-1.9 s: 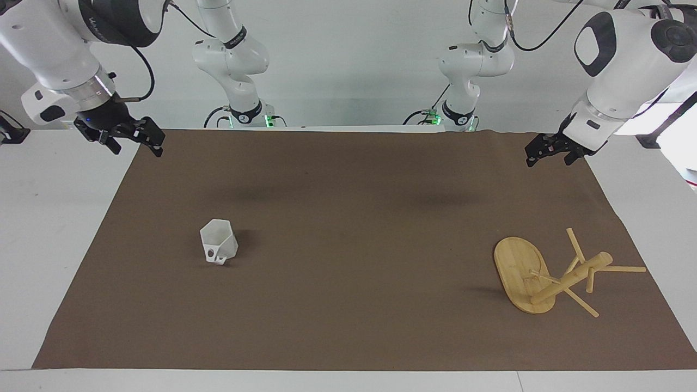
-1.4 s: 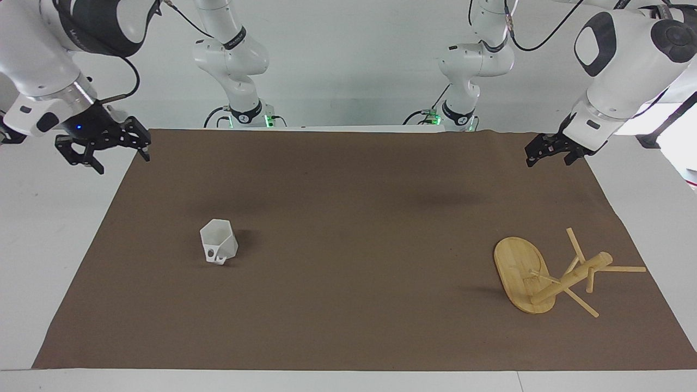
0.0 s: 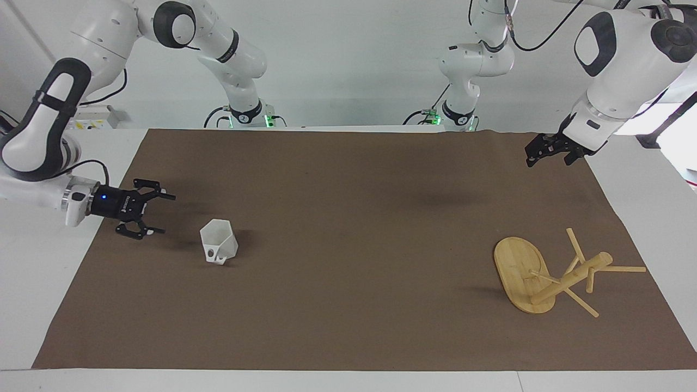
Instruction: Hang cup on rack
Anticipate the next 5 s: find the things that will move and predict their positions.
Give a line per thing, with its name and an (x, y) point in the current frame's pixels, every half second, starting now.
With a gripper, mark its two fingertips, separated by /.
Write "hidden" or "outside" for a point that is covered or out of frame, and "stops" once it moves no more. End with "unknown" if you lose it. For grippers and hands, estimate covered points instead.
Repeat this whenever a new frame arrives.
robot's right gripper: (166, 231)/(176, 200) (190, 246)/(197, 216) (202, 251)/(209, 220) (205, 252)/(213, 223) (208, 251)/(216, 222) (212, 251)/(219, 222) (212, 251)/(219, 222) (209, 255)/(219, 226) (214, 257)/(223, 227) (221, 258)/(230, 229) (225, 256)/(233, 230)

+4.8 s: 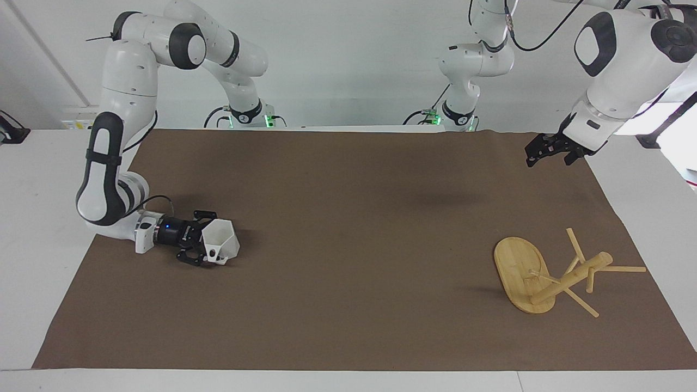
white hexagonal cup: (221, 241) (223, 240) (247, 234) (302, 240) (351, 232) (372, 221) (389, 209) stops
robot's left gripper: (532, 163)/(568, 161) (532, 163)/(568, 161) (532, 163)/(568, 161) (532, 163)/(567, 161) (476, 164)/(513, 163) (419, 169)/(455, 167) (396, 194)/(430, 190) (397, 198)/(427, 193) (397, 200)/(423, 195) (393, 201)/(413, 197) (399, 199)/(401, 198)
robot's right gripper: (221, 257)/(231, 228) (229, 254)/(236, 230) (250, 249)/(255, 223) (309, 257)/(316, 230) (356, 251)/(364, 225) (376, 239)/(382, 213) (395, 222)/(397, 198) stops

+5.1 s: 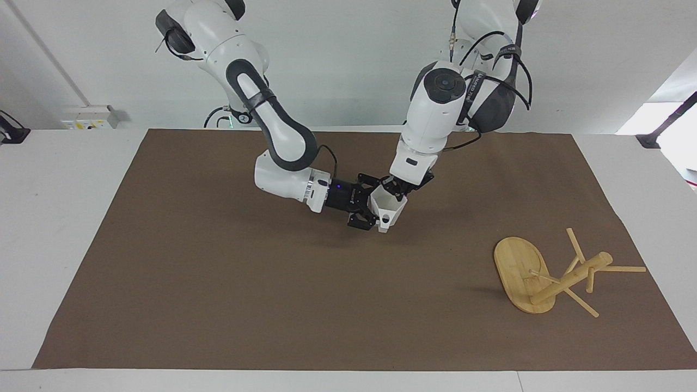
white hexagonal cup: (388, 207) (387, 207) (393, 211) (420, 223) (445, 237) (467, 251) (484, 253) (507, 255) (508, 258) (513, 264) (523, 268)
robot's left gripper: (399, 199)/(401, 198) (398, 198)/(400, 198) (404, 202)/(406, 201) (429, 206)/(431, 205) (448, 221)/(449, 220) (469, 235)/(469, 234) (485, 236)/(485, 235) (507, 239)/(507, 238) (509, 242)/(509, 241) (510, 249)/(510, 248) (521, 252)/(522, 251)
robot's right gripper: (391, 222)/(394, 198) (387, 225)/(391, 196) (363, 225)/(367, 196) (286, 224)/(289, 198) (194, 198)/(201, 170) (147, 178)/(167, 148) (133, 169)/(168, 149) (118, 156)/(158, 153) (111, 154)/(150, 157) stops

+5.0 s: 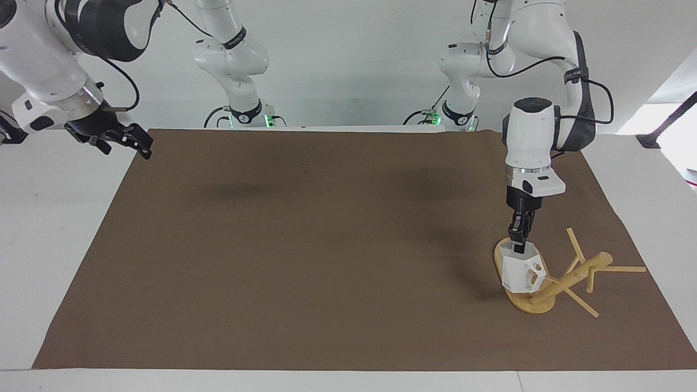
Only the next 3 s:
white hexagonal cup: (523, 268) (526, 274) (535, 287) stops
robot's left gripper: (521, 252)/(521, 251) (525, 256)/(527, 254) (527, 260)/(532, 250) (522, 249)/(531, 233) (513, 186)/(540, 170) (535, 152)/(570, 147) (537, 154)/(574, 152)

